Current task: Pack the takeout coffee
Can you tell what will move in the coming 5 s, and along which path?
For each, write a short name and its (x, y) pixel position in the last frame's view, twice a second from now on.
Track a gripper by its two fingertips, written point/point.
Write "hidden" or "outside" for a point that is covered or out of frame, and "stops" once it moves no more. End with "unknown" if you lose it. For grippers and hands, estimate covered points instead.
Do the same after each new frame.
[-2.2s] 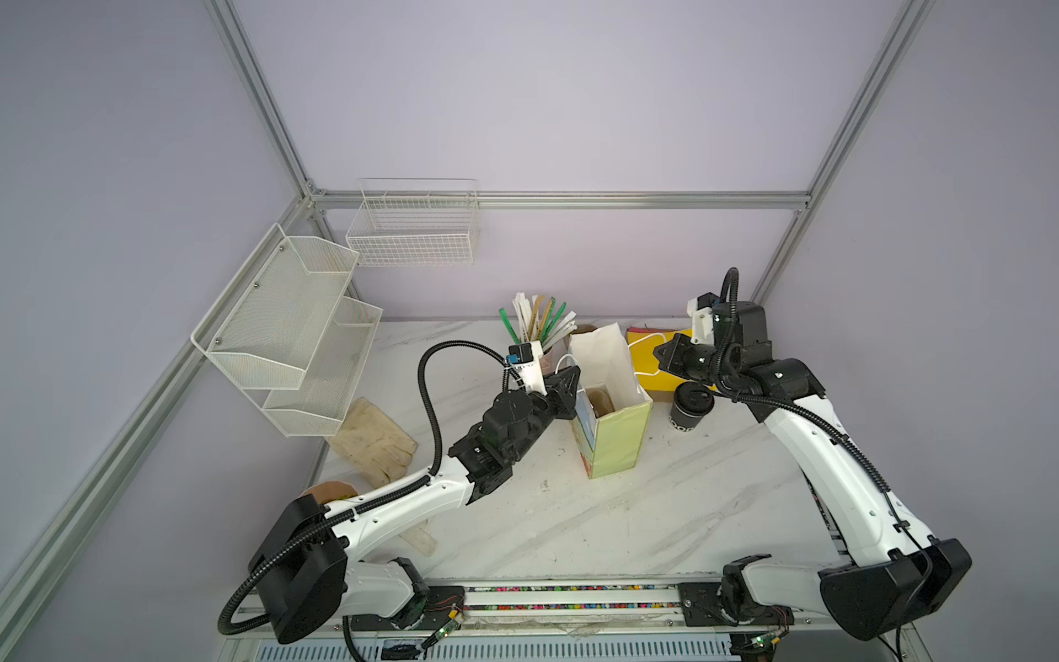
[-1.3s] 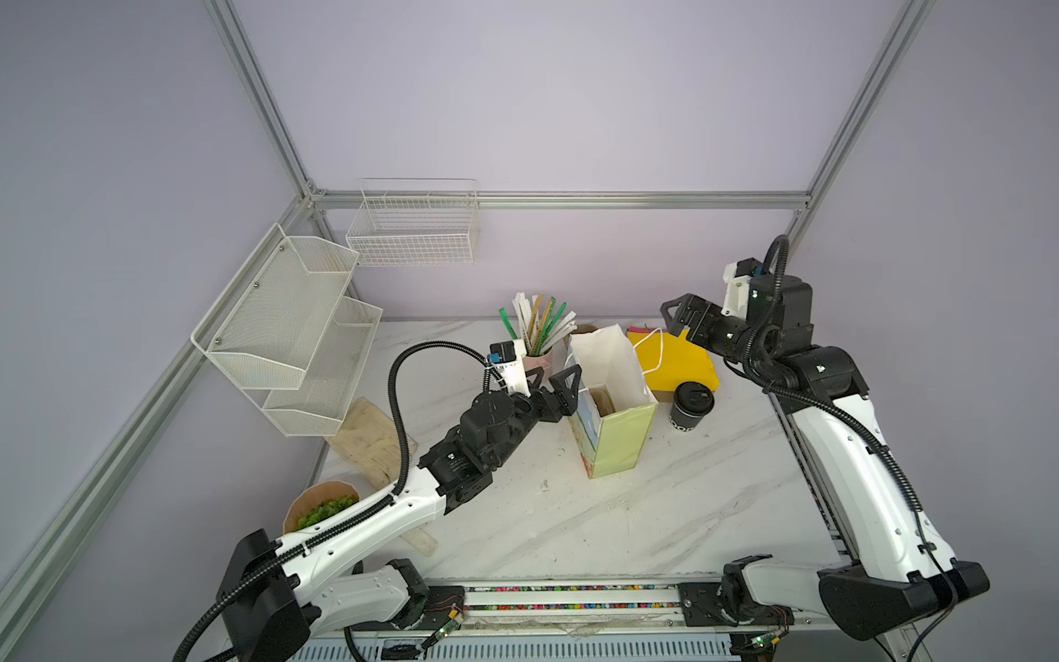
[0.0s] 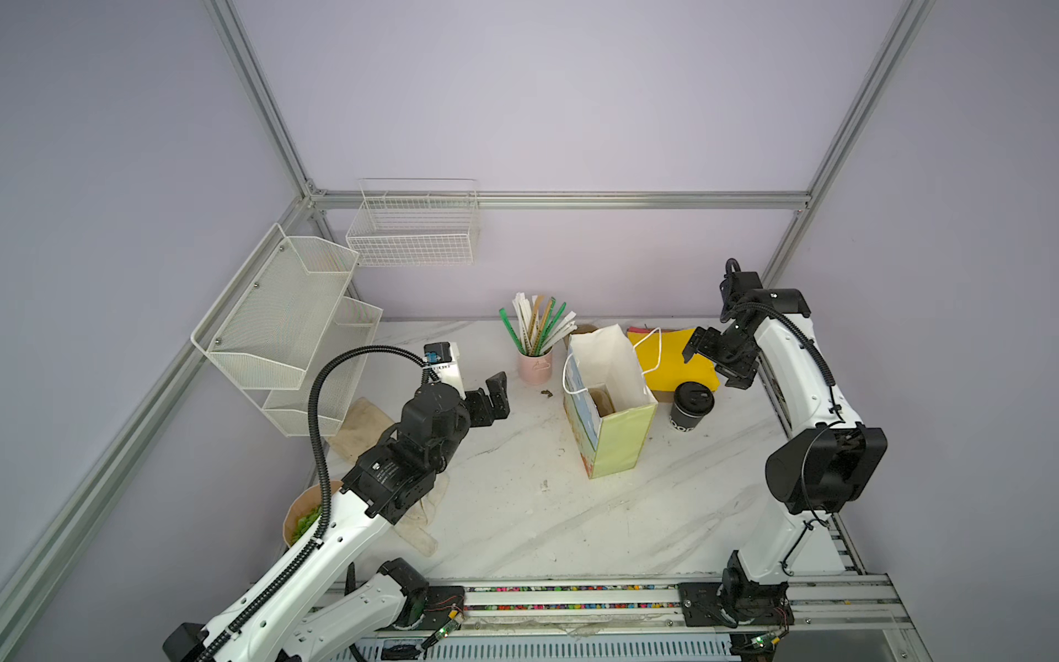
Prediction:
black lidded coffee cup: (690, 405) (690, 405) (690, 405) (690, 405) (690, 405) (692, 391) (691, 346) (674, 299) (615, 315) (612, 344) (609, 373)
robot's right gripper: (686, 361)/(725, 383) (684, 385)/(719, 403) (679, 389)/(714, 404) (678, 393)/(710, 406) (678, 395)/(710, 407) (687, 389)/(717, 401) (675, 342)/(706, 353) (682, 297)/(715, 308) (604, 328)/(639, 330) (598, 360)/(632, 361) (606, 373)/(637, 374)

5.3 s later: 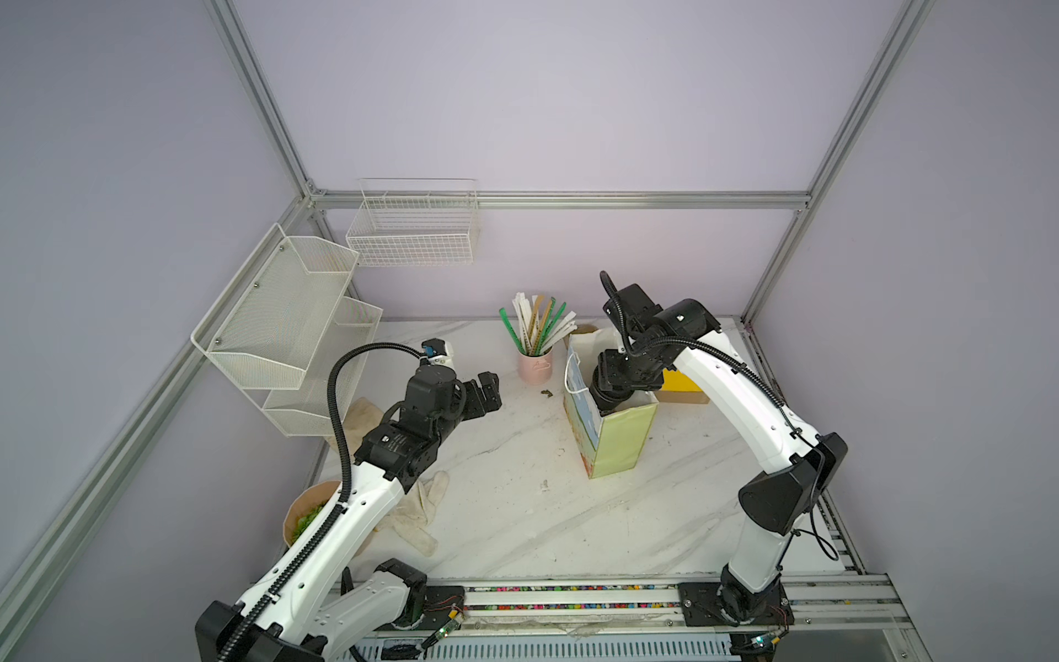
black lidded coffee cup: (607, 391) (607, 402) (609, 412) hidden hidden hidden hidden hidden hidden hidden (632, 420)
robot's right gripper: (600, 385)/(631, 385) (598, 397)/(627, 396) (601, 413)/(629, 411) (599, 422)/(626, 419) (599, 426)/(626, 423) (600, 429)/(627, 425) (599, 432)/(626, 428) (598, 435)/(626, 431) (594, 431)/(632, 425) (590, 416)/(633, 411) (589, 402)/(633, 399)

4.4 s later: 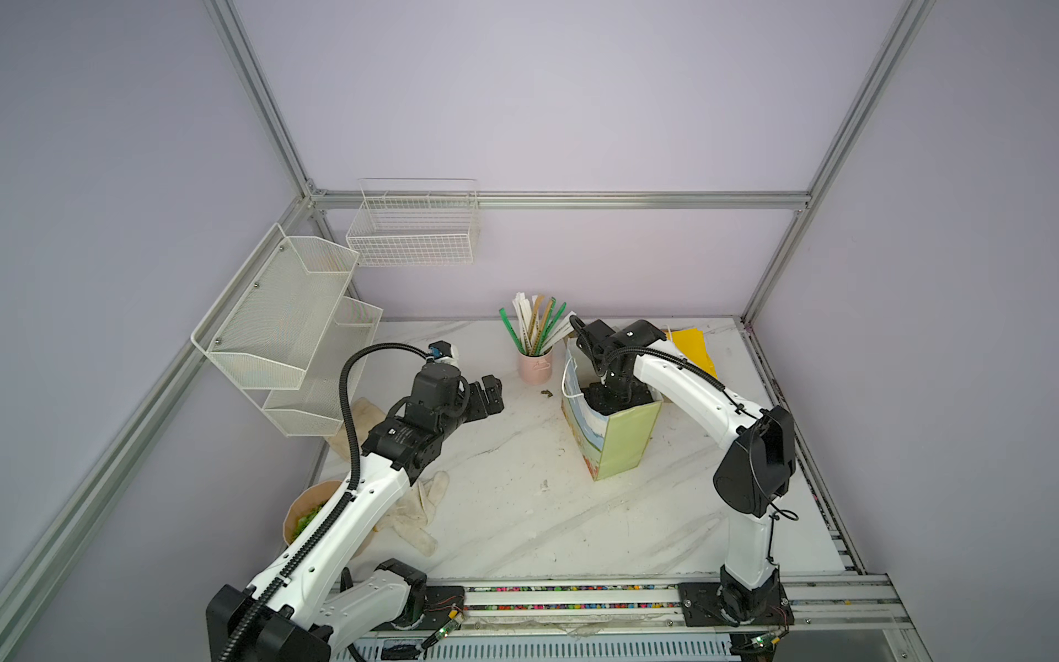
paper gift bag: (612, 407) (627, 405) (632, 401) (635, 398) stops
green wrapped straw: (516, 336) (516, 336) (516, 336) (516, 336) (516, 336) (516, 336) (516, 336) (515, 328) (559, 296) (611, 316) (620, 351)
robot's left gripper: (458, 394)/(500, 383) (458, 394)/(500, 384) (463, 397)/(504, 387) (467, 400)/(507, 390) (478, 343)/(519, 332) (490, 328)/(515, 322) (503, 319)/(508, 318) (504, 301)/(505, 301) (524, 256)/(525, 256) (599, 277)/(600, 277) (614, 306)/(615, 306)
robot's right gripper: (591, 420)/(634, 415) (589, 402)/(633, 399) (586, 385)/(630, 383) (597, 346)/(642, 350) (633, 303)/(683, 311) (652, 308)/(702, 316) (653, 310)/(703, 317) (656, 307)/(706, 316) (701, 294)/(751, 316) (731, 296)/(771, 325) (694, 335)/(725, 360)

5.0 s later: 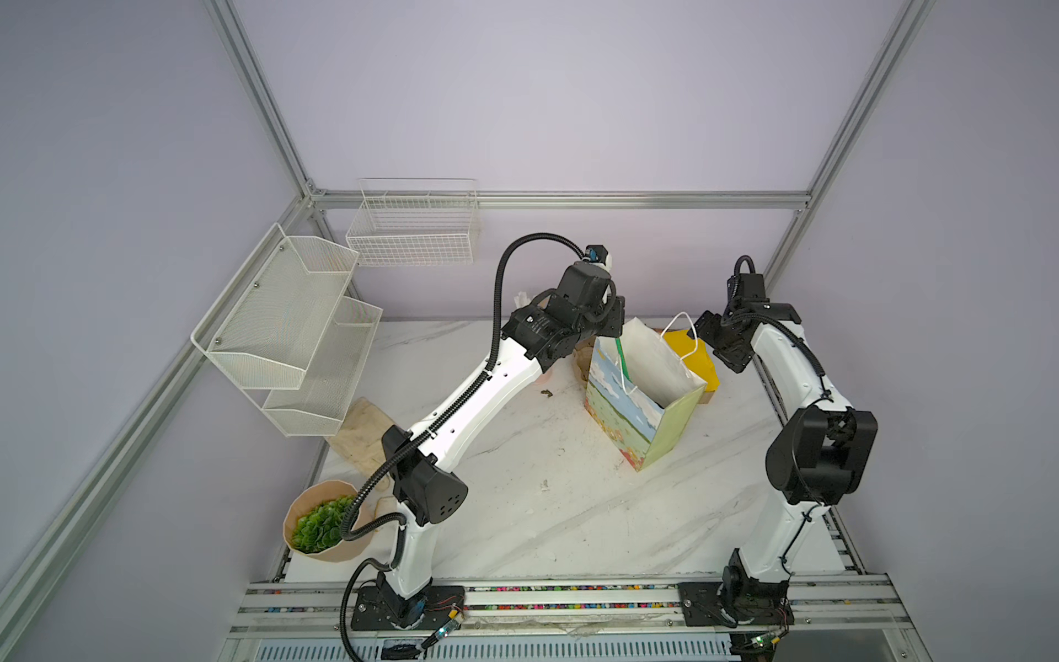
yellow napkin: (673, 359) (673, 359) (673, 359) (673, 359) (678, 356) (691, 333) (691, 300) (674, 304) (659, 344) (660, 360) (657, 374)
robot's left gripper: (614, 306)/(615, 306) (618, 322)/(622, 323) (613, 333)/(632, 336) (594, 320)/(621, 325) (575, 337)/(602, 342) (559, 342)/(587, 349) (538, 343)/(568, 348) (528, 348)/(558, 351) stops
robot's right gripper: (694, 335)/(725, 360) (660, 358)/(689, 377) (667, 363)/(691, 378) (675, 373)/(682, 377) (683, 362)/(685, 362) (697, 342)/(698, 343) (742, 288)/(743, 289) (686, 309)/(687, 310) (668, 359)/(670, 360) (644, 380)/(647, 380) (637, 336)/(669, 344)

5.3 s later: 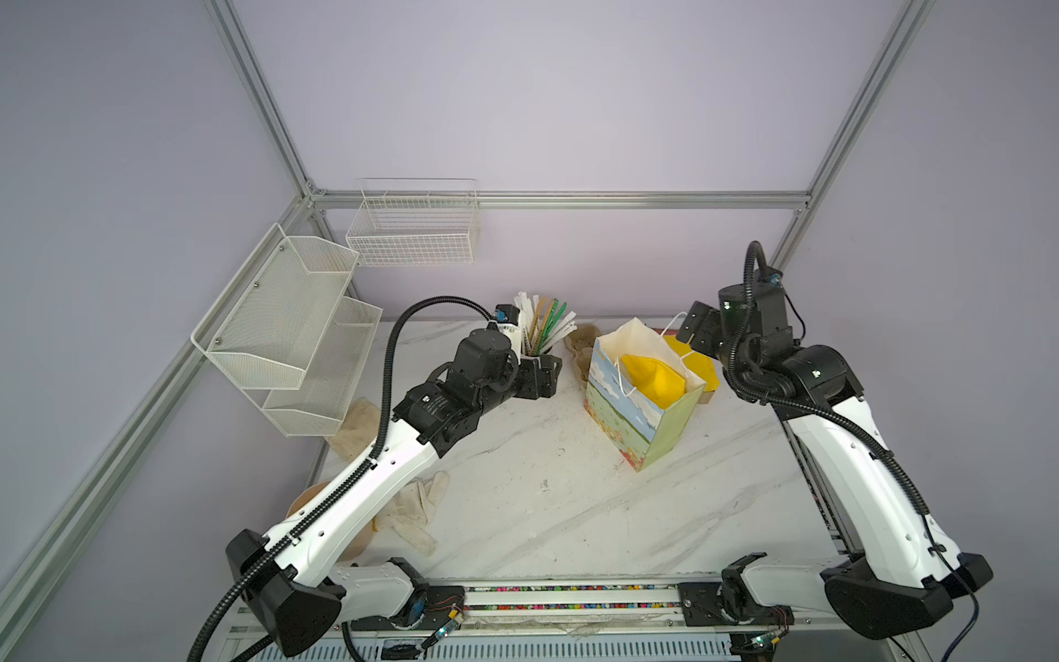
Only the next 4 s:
robot's left gripper: (520, 359)/(560, 362) (469, 375)/(516, 376) (449, 388)/(496, 386) (420, 396)/(468, 388) (404, 406)/(449, 395) (384, 401)/(428, 387) (368, 423)/(410, 409) (384, 407)/(425, 397) (398, 405)/(438, 400)
robot's right gripper: (690, 315)/(739, 336) (759, 344)/(797, 372) (730, 370)/(765, 396) (706, 377)/(744, 395) (696, 382)/(735, 395) (684, 384)/(723, 393) stops

